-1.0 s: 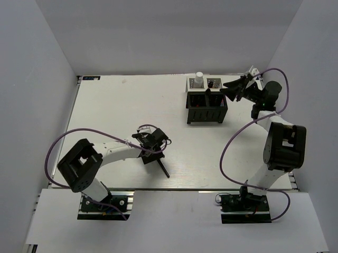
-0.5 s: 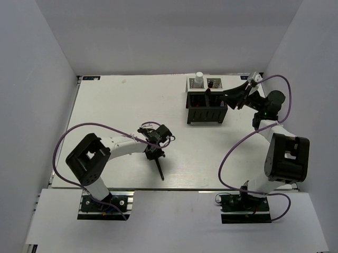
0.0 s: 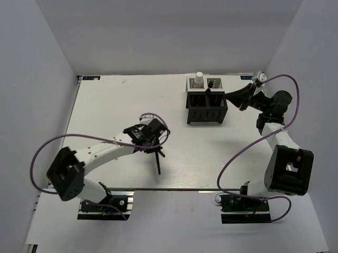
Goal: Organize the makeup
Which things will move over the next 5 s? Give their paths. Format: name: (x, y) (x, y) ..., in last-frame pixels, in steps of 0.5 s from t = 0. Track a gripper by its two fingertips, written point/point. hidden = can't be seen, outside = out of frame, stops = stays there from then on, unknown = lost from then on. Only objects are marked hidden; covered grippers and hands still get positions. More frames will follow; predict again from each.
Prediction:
slim black makeup brush: (157, 158) (203, 88) (216, 81) (216, 82) (210, 93) stops
black fan makeup brush: (151, 143) (151, 143) (151, 143) (151, 143) (151, 143) (151, 143) (151, 143) (151, 142) (160, 137) (195, 91) (211, 85)
robot's left gripper: (156, 149)/(157, 149) (205, 90)/(206, 90) (217, 79)/(218, 79) (217, 80)/(219, 81) (210, 84)/(219, 87) (159, 91)/(159, 91) (124, 141)/(132, 135) (122, 147)/(131, 141) (124, 151)/(132, 145) (130, 153)/(138, 148) (134, 153)/(142, 148)
robot's right gripper: (224, 94)/(224, 94) (238, 91)/(238, 91) (243, 92)/(243, 92) (241, 94)/(241, 94) (229, 103)/(239, 92) (182, 123)/(182, 123) (149, 140)/(153, 132) (149, 145)/(152, 140) (156, 140)/(157, 139) (192, 94)/(193, 93) (212, 85)/(213, 84)

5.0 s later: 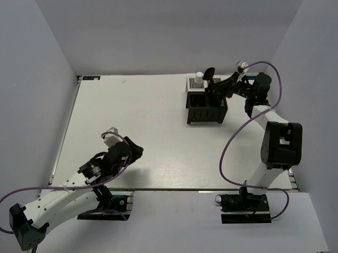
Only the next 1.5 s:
black fan makeup brush: (211, 85) (211, 89) (207, 95) (206, 97)
robot's right gripper: (212, 85)/(213, 84) (215, 85)/(215, 85) (215, 94)/(218, 89) (215, 78)/(225, 69)

